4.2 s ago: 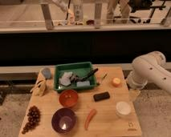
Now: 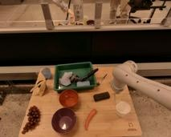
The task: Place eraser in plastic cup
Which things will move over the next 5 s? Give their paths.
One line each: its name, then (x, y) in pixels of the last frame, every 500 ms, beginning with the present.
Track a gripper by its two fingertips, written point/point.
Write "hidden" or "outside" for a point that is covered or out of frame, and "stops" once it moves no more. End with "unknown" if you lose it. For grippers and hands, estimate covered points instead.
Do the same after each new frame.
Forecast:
white jar: (123, 109) (123, 108) (123, 109) (122, 108) (120, 108) (117, 107) (113, 105) (111, 106) (110, 108) stops
robot's right gripper: (116, 101)/(108, 84) (116, 101)/(108, 84) (116, 101)/(108, 84) (115, 100)/(108, 84) (108, 98)/(103, 84) (108, 99)/(103, 83) (106, 99)/(101, 83) (102, 101)/(98, 86) (102, 104)/(99, 89) (102, 104)/(99, 89) (101, 99)/(100, 94)

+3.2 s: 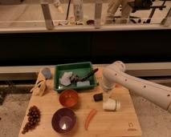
black eraser: (102, 96) (102, 96) (102, 96) (102, 97) (103, 98) (104, 99) (105, 99) (105, 99) (105, 98) (105, 96) (103, 93)
white jar: (111, 105) (110, 107) (110, 108) (110, 109) (109, 109) (109, 109) (109, 109) (109, 110) (109, 109) (107, 109) (106, 110)
robot's right gripper: (104, 100)/(99, 85) (102, 102)/(98, 87) (102, 104)/(99, 89) (102, 102)/(99, 91) (101, 97)/(101, 96) (101, 97)/(101, 96) (102, 96)/(102, 95) (102, 96)/(102, 95) (103, 96)/(102, 94) (102, 93)/(101, 91) (101, 90)/(101, 88)

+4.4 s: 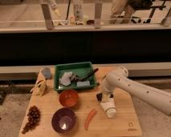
black eraser: (105, 96) (104, 94) (98, 88) (88, 85) (78, 83) (68, 81) (58, 78) (53, 75) (51, 72) (49, 69) (46, 67)
white jar: (108, 109) (104, 109) (110, 114) hidden hidden hidden hidden hidden hidden hidden hidden
robot's right gripper: (102, 93)/(102, 92) (101, 91)/(101, 90) (96, 86)/(96, 84) (83, 83)/(82, 82) (66, 80)/(65, 79) (53, 80)/(52, 79) (54, 79)/(53, 77) (53, 71)/(53, 69) (48, 66)/(47, 65) (48, 67)/(48, 65) (44, 65)/(44, 64)

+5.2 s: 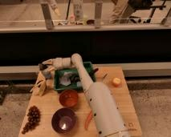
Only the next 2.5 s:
robot's right gripper: (43, 65)/(43, 63) (42, 64)/(42, 63) (42, 65)/(42, 63) (42, 65)/(42, 64) (40, 67)/(41, 61) (40, 72)/(41, 57)

